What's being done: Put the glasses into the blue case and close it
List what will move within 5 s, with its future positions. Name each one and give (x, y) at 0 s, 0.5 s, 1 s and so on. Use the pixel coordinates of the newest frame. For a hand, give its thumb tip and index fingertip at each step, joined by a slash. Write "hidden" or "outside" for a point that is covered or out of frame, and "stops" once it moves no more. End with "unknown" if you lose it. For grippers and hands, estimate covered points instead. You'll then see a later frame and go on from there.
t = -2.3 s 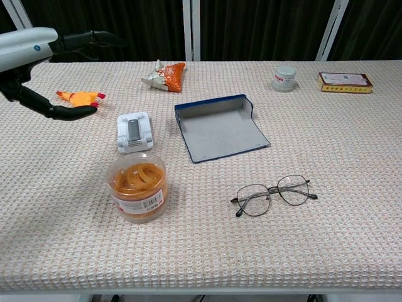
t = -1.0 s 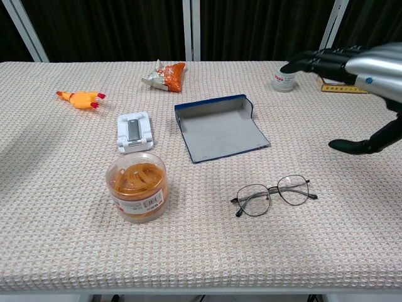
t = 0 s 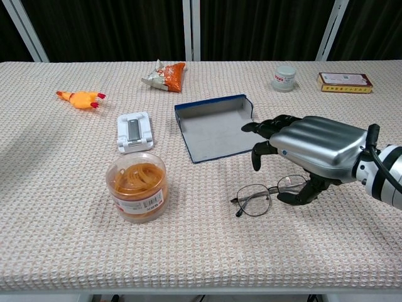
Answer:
thin-framed glasses: (274, 196) (274, 196) (274, 195) (271, 182) (245, 135) (227, 123) (215, 122) (210, 121) stops
right robot hand: (278, 196)/(257, 170) (274, 193)/(264, 179) (271, 190)/(270, 186) (271, 179)/(272, 176) (243, 132)/(244, 128) (226, 120)/(227, 117) (213, 117)/(211, 112) (213, 113)/(200, 95) (224, 120)/(205, 99) (225, 124)/(212, 115) (220, 121)/(212, 121)

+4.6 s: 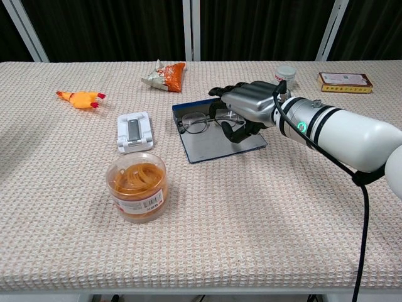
thin-framed glasses: (210, 121) (210, 121) (208, 117) (207, 114) (207, 114) (207, 114) (207, 113) (205, 111) (205, 113) (208, 124) (238, 137)
blue glasses case: (219, 129) (219, 129) (219, 129) (219, 129) (219, 129) (219, 129) (218, 128) (212, 118) (211, 119) (212, 125) (241, 129)
right robot hand: (224, 123)/(212, 118) (219, 121)/(212, 121) (221, 121)/(207, 112) (232, 137)/(213, 110) (244, 160)/(224, 122) (235, 155)/(218, 125) (234, 156)/(218, 134) (224, 135)/(215, 133) (219, 133)/(211, 130) (217, 130)/(207, 117) (258, 124)/(251, 109)

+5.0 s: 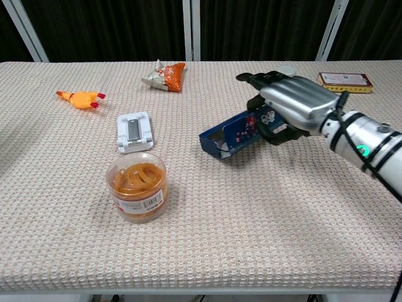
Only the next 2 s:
thin-framed glasses: (238, 137) (259, 140) (245, 137) hidden hidden
blue glasses case: (241, 129) (261, 133) (246, 131) stops
right robot hand: (258, 124)/(251, 109) (271, 120)/(263, 109) (251, 120)/(242, 110) (242, 115)/(224, 80) (266, 83)/(253, 28)

